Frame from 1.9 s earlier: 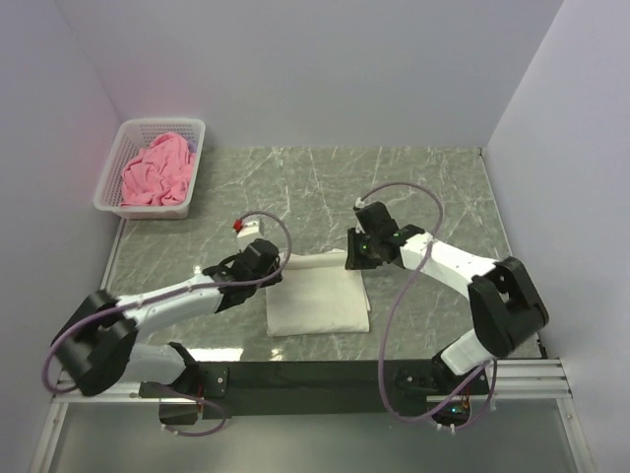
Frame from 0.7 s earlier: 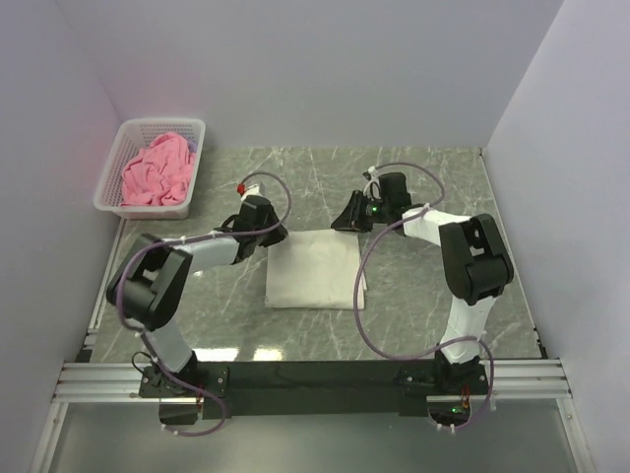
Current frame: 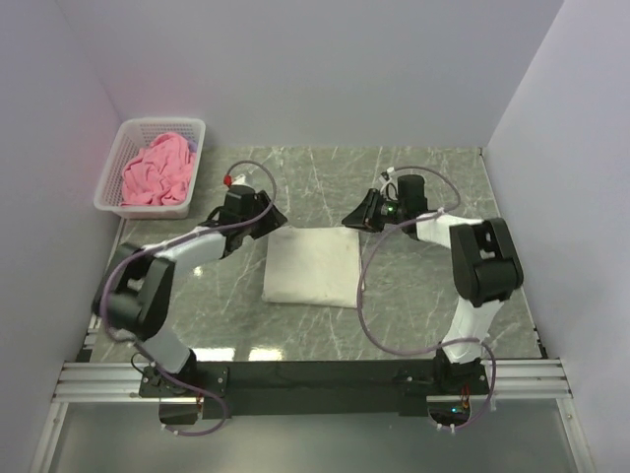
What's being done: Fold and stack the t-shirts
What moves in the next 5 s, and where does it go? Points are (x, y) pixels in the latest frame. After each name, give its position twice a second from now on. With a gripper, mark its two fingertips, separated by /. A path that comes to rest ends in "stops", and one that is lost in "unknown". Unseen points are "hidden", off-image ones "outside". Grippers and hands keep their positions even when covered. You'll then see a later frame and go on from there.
robot's left gripper: (274, 226)/(287, 219) (277, 273)/(280, 271) (276, 286)/(276, 286) (281, 284)/(281, 284) (272, 299)/(272, 299) (268, 302)/(268, 302) (260, 274)/(264, 271) (270, 223)/(272, 222) (264, 233)/(269, 230) (255, 263)/(282, 251) (259, 279)/(280, 271)
robot's right gripper: (342, 222)/(345, 224) (300, 278)/(301, 278) (296, 298)/(296, 298) (309, 296)/(309, 296) (335, 297)/(335, 297) (349, 305)/(349, 305) (355, 269)/(355, 269) (348, 224)/(348, 224) (357, 228)/(357, 228) (373, 240)/(390, 244) (381, 273)/(399, 276)

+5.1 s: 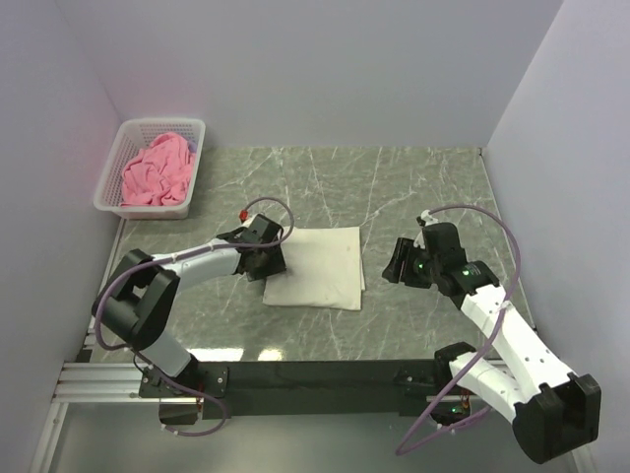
folded white t-shirt: (314, 267) (304, 268) (244, 273) (192, 271) (192, 271) (192, 271) (192, 271) (167, 268) (153, 265) stops
robot's left gripper: (266, 276)/(283, 270) (274, 271)/(274, 271) (202, 273)/(202, 273) (140, 263)/(154, 263) (181, 247)/(207, 236) (260, 267)/(281, 260) (243, 282)/(266, 276) (205, 279)/(229, 271) (191, 277)/(215, 268) (212, 260)/(240, 249) (171, 255)/(199, 239)
robot's right gripper: (382, 274)/(400, 276) (382, 273)/(400, 276) (382, 267)/(400, 269) (382, 266)/(400, 268) (381, 264)/(400, 265) (383, 265)/(401, 266) (384, 266)/(402, 267) (382, 266)/(400, 267) (382, 267)/(400, 267) (392, 261)/(411, 262) (440, 239)/(473, 244)

